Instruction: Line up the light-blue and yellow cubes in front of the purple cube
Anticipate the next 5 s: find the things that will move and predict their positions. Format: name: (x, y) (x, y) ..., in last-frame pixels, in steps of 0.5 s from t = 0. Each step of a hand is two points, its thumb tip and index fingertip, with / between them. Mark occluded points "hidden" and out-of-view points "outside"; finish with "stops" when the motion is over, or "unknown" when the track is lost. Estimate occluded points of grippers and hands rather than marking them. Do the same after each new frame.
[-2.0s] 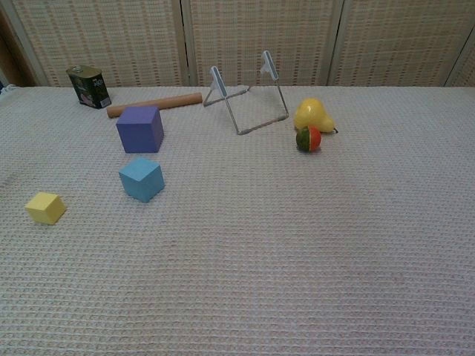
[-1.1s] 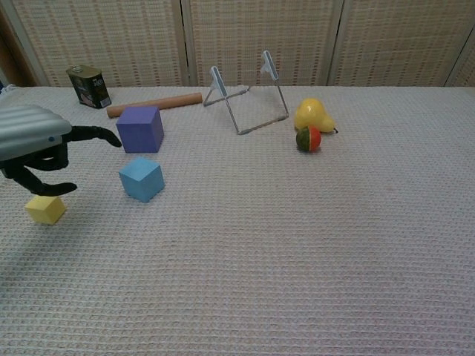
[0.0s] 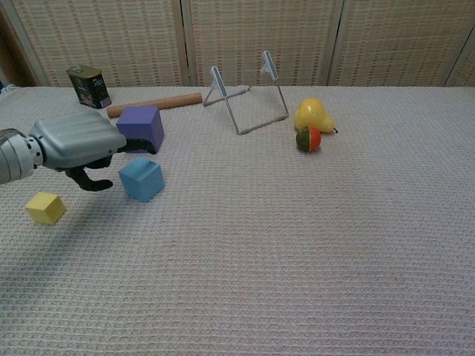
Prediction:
light-blue cube: (142, 179) (140, 179) (133, 171) (125, 160) (124, 155) (126, 155) (127, 156) (127, 156) (127, 156) (127, 156) (128, 153)
robot hand: (112, 183)/(154, 153) (118, 185)/(149, 162) (116, 174)/(138, 151) (109, 162)/(129, 141) (110, 157)/(126, 137) (113, 157)/(130, 136) (113, 158)/(133, 136) (107, 153)/(131, 125) (96, 169)/(127, 162) (95, 177)/(128, 165) (96, 174)/(127, 162)

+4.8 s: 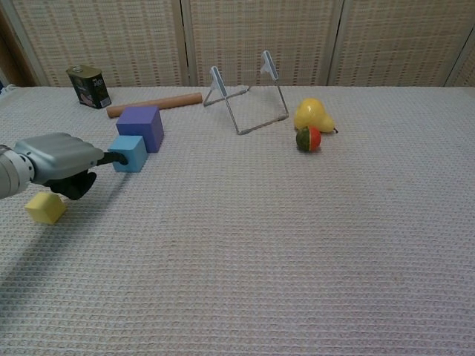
yellow cube: (46, 208) (46, 208) (46, 208) (46, 208) (46, 208) (46, 208) (44, 208) (64, 186) (100, 170) (114, 169) (120, 171)
robot hand: (95, 174)/(126, 163) (99, 173)/(129, 161) (99, 173)/(129, 161) (99, 188)/(133, 157) (40, 219)/(88, 175) (37, 222)/(70, 194) (38, 216)/(59, 197) (59, 193)/(77, 177) (97, 176)/(112, 160) (112, 175)/(126, 159) (119, 177)/(132, 161)

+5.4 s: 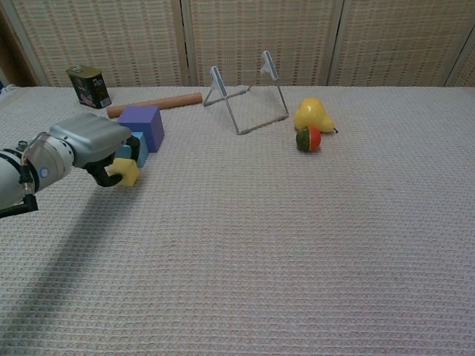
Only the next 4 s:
robot hand: (122, 177)/(134, 162) (123, 175)/(139, 156) (105, 189)/(128, 186) (99, 194)/(125, 190) (98, 195)/(126, 187) (99, 194)/(126, 185) (100, 189)/(127, 180) stops

